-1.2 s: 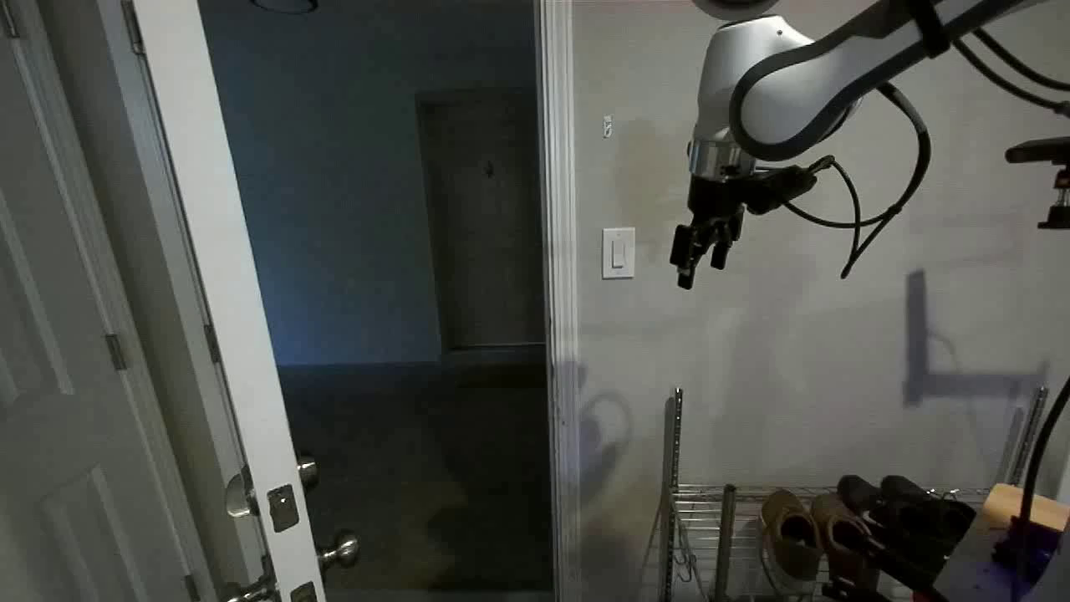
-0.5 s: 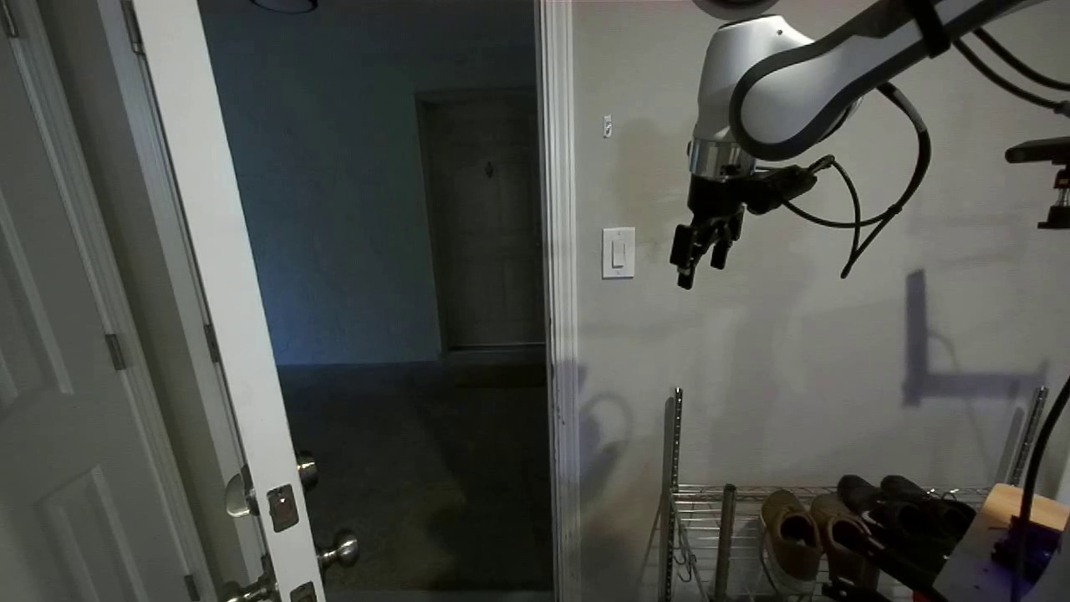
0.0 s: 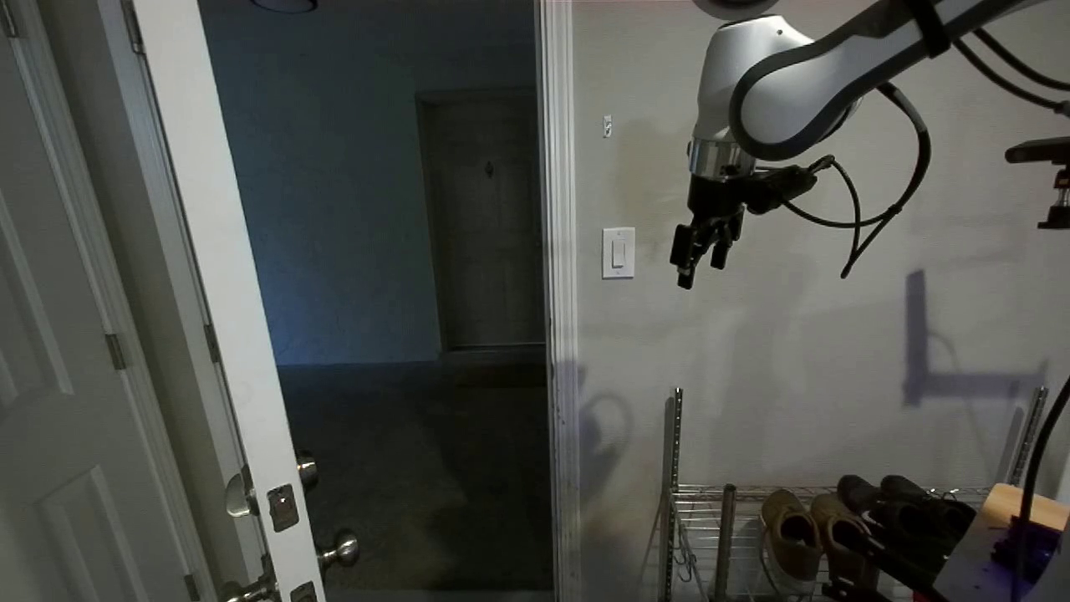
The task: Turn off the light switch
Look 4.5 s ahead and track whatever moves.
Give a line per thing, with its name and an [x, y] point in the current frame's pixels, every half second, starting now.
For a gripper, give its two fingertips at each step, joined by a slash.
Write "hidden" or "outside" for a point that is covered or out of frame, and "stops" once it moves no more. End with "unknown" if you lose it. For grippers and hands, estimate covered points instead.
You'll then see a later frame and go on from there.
black robot gripper: [684, 286]/[717, 268] [684, 286]/[716, 268] [662, 293]/[687, 280] [634, 290]/[645, 285] [624, 283]/[631, 281] [621, 278]/[625, 276] [621, 273]/[625, 272] [620, 268]/[623, 267] stops

